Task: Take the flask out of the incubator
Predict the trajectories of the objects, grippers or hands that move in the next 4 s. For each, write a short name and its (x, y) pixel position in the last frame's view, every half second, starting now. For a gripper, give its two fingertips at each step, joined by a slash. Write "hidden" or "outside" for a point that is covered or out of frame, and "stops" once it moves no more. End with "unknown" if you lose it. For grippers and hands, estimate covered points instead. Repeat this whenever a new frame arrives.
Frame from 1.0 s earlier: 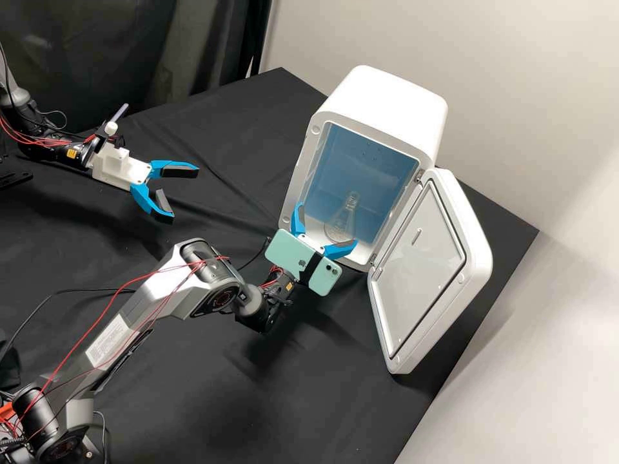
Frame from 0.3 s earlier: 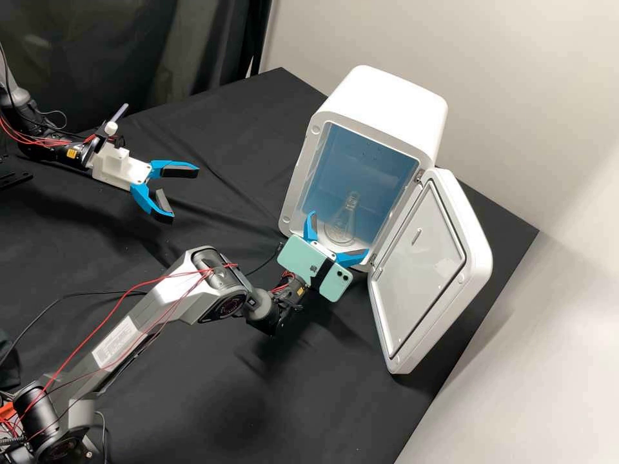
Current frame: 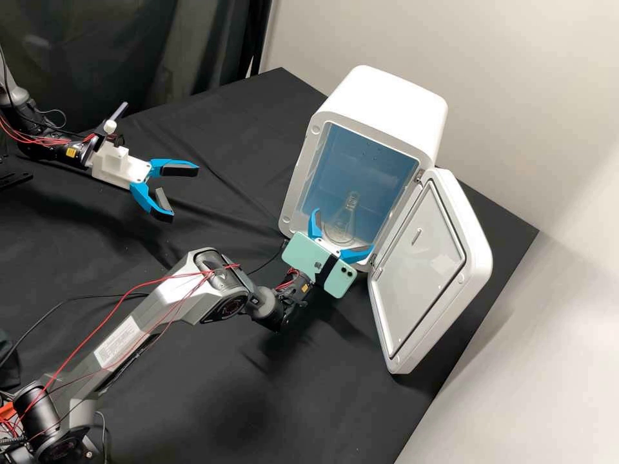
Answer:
right gripper: (318, 209)/(373, 246) (307, 210)/(360, 243) (305, 210)/(359, 241) (317, 212)/(370, 244) (321, 209)/(375, 241) (321, 209)/(375, 241) (326, 211)/(369, 238) (332, 214)/(365, 233) (335, 214)/(365, 232)

